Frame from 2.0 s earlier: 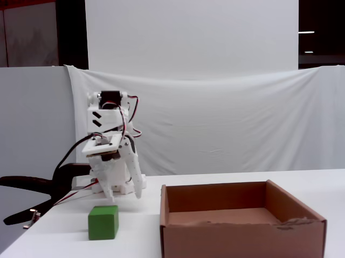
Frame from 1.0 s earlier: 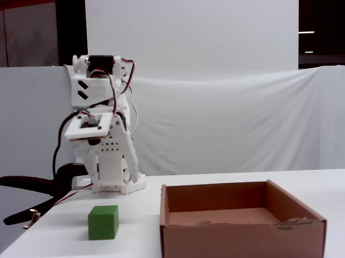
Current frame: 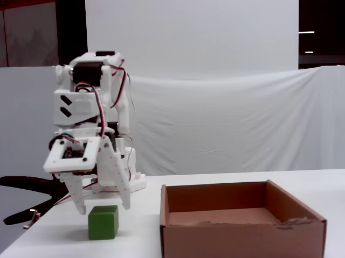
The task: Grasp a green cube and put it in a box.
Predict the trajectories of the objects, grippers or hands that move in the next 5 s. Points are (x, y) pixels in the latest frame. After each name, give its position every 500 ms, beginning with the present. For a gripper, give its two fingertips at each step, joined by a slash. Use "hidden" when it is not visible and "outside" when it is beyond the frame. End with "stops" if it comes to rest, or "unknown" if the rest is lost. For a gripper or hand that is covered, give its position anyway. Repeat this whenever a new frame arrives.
green cube: (103, 223) (103, 223) (103, 223) (103, 223) (104, 217) (107, 208) (121, 192) (156, 177) (204, 173) (218, 198) (220, 212)
white robot gripper: (83, 214)/(127, 209) (85, 221)/(125, 217) (87, 223)/(122, 220) (89, 223)/(121, 220) (90, 217)/(121, 214) (93, 208)/(125, 205) (106, 194)/(140, 190) (139, 179)/(174, 174) (186, 176)/(220, 165) (203, 202)/(234, 193) (207, 220)/(239, 213)

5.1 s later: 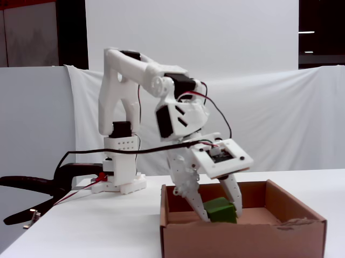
white robot gripper: (208, 223)/(239, 217) (198, 223)/(234, 218) (179, 208)/(214, 200) (160, 193)/(193, 182) (142, 178)/(172, 164) (124, 187)/(149, 180) (111, 196)/(129, 193) (112, 200)/(129, 198) (112, 201)/(129, 199) (112, 199)/(130, 197) (111, 198)/(136, 194)

